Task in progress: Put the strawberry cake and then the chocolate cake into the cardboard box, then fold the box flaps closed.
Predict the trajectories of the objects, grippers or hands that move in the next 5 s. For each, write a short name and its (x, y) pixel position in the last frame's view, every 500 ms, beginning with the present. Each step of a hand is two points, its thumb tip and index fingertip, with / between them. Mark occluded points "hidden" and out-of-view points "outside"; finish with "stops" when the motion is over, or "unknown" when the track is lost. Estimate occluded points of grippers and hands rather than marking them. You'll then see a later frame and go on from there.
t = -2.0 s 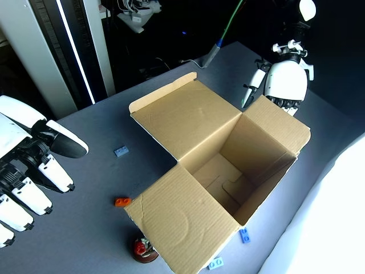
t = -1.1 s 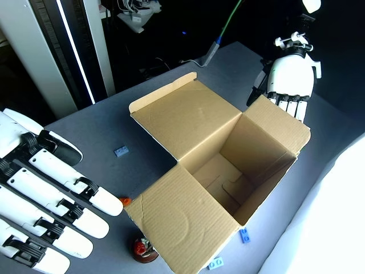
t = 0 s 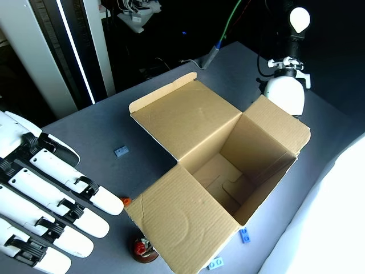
right robot hand: (254, 120)/(265, 140) (259, 121)/(270, 142) (263, 123)/(273, 143) (262, 124)/(269, 144) (258, 127)/(264, 145) (258, 130)/(262, 146) (259, 132)/(263, 146) stops

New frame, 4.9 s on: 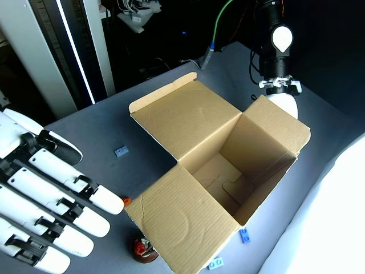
strawberry cake: hidden hidden hidden hidden (294, 112) (301, 108) (318, 100) (331, 91) (289, 90) (267, 92) (259, 115)
right robot hand: (259, 134)/(262, 145) (262, 127)/(267, 139) (265, 120)/(272, 133) (269, 116)/(278, 129) (283, 110)/(293, 124) (290, 106)/(301, 121) (306, 102)/(317, 116) (317, 96)/(329, 110) (277, 92)/(285, 107) (251, 94)/(245, 110) (244, 114)/(236, 132)

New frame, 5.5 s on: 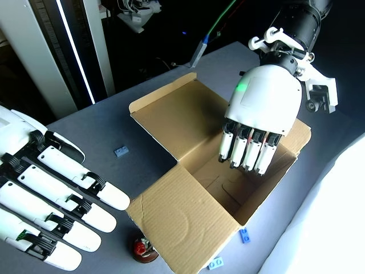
strawberry cake: (251, 137) (247, 147) (235, 175) (228, 192) stops
chocolate cake: (145, 248) (145, 248) (145, 248) (145, 248) (145, 248) (145, 248) (145, 248) (145, 248) (142, 246) (138, 243) (136, 234)
left robot hand: (83, 159)/(127, 205) (82, 166)/(120, 221) (77, 199)/(113, 254) (84, 223)/(115, 273) (108, 224)/(150, 273) (130, 227)/(178, 273) (142, 231)/(181, 271) (147, 231)/(174, 265) (144, 232)/(165, 262) (140, 233)/(155, 258) (135, 223)/(153, 252)
right robot hand: (237, 134)/(227, 153) (231, 136)/(221, 175) (231, 128)/(231, 185) (237, 122)/(257, 190) (257, 107)/(296, 167) (271, 88)/(313, 138) (271, 84)/(309, 127) (265, 86)/(297, 126) (266, 88)/(298, 126) (269, 89)/(303, 126) (263, 89)/(294, 123)

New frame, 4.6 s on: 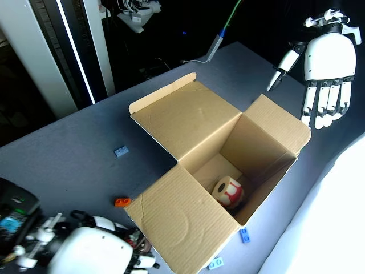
chocolate cake: (137, 243) (135, 232) (133, 222) (161, 191) hidden hidden hidden hidden hidden hidden (208, 175)
left robot hand: (139, 233)/(153, 257) (134, 220)/(153, 251) (130, 207)/(154, 245) (154, 177)/(185, 200) (208, 157)/(236, 160) (229, 148)/(254, 155) (224, 159)/(248, 163) (223, 154)/(259, 161) (218, 146)/(280, 163) (203, 145)/(286, 191) (147, 187)/(211, 256)
right robot hand: (269, 90)/(303, 126) (261, 89)/(292, 122) (253, 88)/(281, 118) (242, 83)/(268, 111) (235, 81)/(257, 108) (233, 82)/(253, 109) (233, 83)/(253, 110) (233, 83)/(254, 109) (234, 83)/(255, 109) (239, 83)/(265, 108) (245, 81)/(271, 113)

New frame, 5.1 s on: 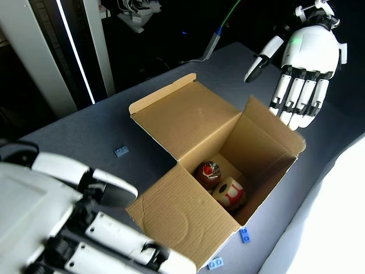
cardboard box: (213, 171) (210, 172) (210, 172) (210, 173) (211, 167) (216, 155) (216, 157) (220, 165) (220, 164) (217, 158) (217, 157)
left robot hand: (133, 197)/(192, 271) (106, 229)/(145, 268) (114, 200)/(143, 242) (122, 179)/(158, 207) (133, 168)/(173, 196) (145, 151)/(194, 178) (162, 144)/(210, 170) (168, 147)/(212, 174) (163, 150)/(207, 181) (136, 161)/(178, 211) (121, 165)/(161, 221)
right robot hand: (246, 81)/(271, 114) (234, 87)/(250, 131) (226, 95)/(237, 140) (224, 99)/(233, 143) (232, 97)/(243, 141) (249, 90)/(270, 135) (256, 79)/(275, 121) (251, 76)/(263, 114) (247, 77)/(258, 114) (238, 75)/(245, 112) (222, 70)/(224, 106)

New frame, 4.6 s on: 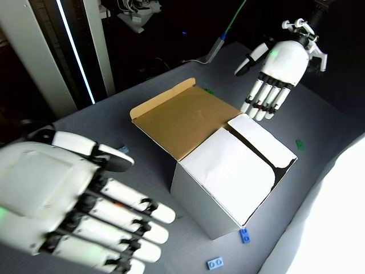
cardboard box: (217, 157) (217, 157) (217, 157) (222, 158) (229, 159) (236, 160) (236, 175) (233, 176) (234, 176) (236, 175) (237, 175)
left robot hand: (131, 164)/(172, 217) (119, 165)/(158, 222) (107, 166)/(144, 227) (105, 166)/(141, 228) (105, 167)/(141, 228) (105, 167)/(141, 228) (105, 166)/(142, 228) (105, 167)/(142, 229) (106, 166)/(140, 226) (106, 166)/(120, 223) (100, 173)/(92, 215)
right robot hand: (237, 74)/(242, 112) (218, 69)/(219, 105) (200, 63)/(196, 98) (201, 59)/(197, 94) (206, 54)/(204, 91) (212, 50)/(211, 87) (224, 83)/(235, 130) (227, 104)/(241, 153) (229, 101)/(242, 148) (241, 85)/(252, 120) (245, 72)/(258, 96)

